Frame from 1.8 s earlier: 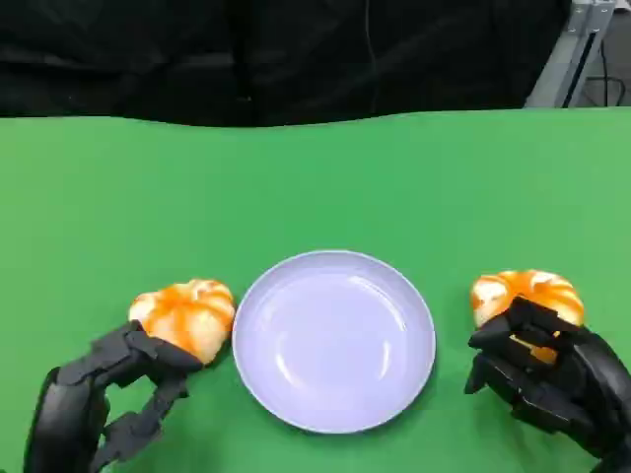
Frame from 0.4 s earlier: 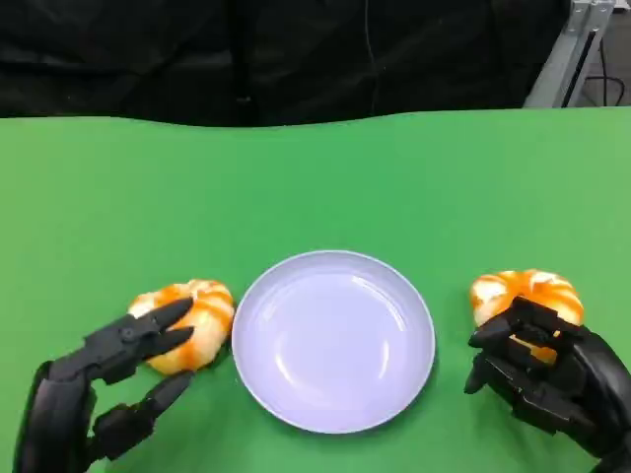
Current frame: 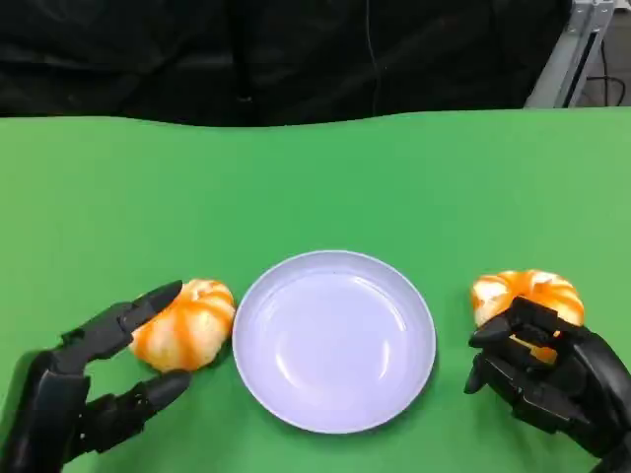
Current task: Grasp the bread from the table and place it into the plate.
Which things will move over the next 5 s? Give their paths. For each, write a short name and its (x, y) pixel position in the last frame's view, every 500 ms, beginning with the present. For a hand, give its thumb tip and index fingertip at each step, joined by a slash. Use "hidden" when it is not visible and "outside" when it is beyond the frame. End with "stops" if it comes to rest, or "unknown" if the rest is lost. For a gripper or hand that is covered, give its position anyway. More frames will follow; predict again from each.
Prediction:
orange-striped bread bun: (182, 325) (182, 325) (182, 325) (182, 325) (182, 325) (182, 325) (182, 323) (182, 322) (179, 320) (176, 317) (164, 290)
left black robot hand: (188, 375)/(180, 284) (198, 369)/(196, 282) (203, 369)/(203, 289) (206, 381)/(205, 295) (210, 391)/(208, 299) (214, 391)/(213, 296) (206, 379)/(212, 294) (198, 368)/(211, 292) (190, 359)/(210, 291) (190, 357)/(204, 300) (180, 331)/(192, 274)

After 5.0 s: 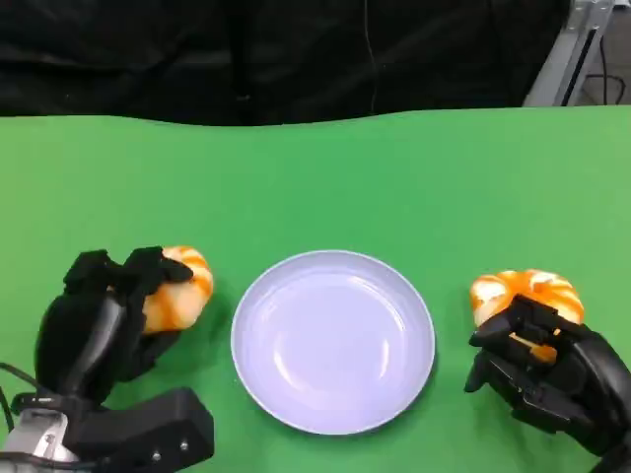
orange-striped bread bun: (164, 290) (187, 271) (227, 280) (282, 283) (306, 300) (330, 316) (340, 339) (339, 365) (339, 385) stops
left black robot hand: (180, 331)/(192, 274) (206, 318)/(221, 260) (244, 328)/(261, 273) (295, 332)/(317, 280) (315, 348)/(342, 289) (335, 363)/(366, 298) (338, 368)/(362, 277) (329, 364)/(339, 237) (316, 357)/(309, 199) (286, 337)/(253, 177) (253, 340)/(211, 183)

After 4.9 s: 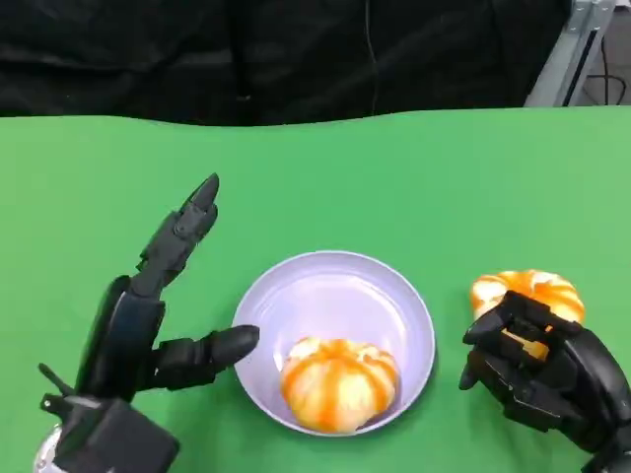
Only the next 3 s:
left black robot hand: (258, 333)/(216, 175) (230, 367)/(193, 212) (209, 376)/(173, 231) (201, 370)/(167, 248) (193, 369)/(175, 283) (184, 370)/(186, 322) (176, 371)/(194, 354)

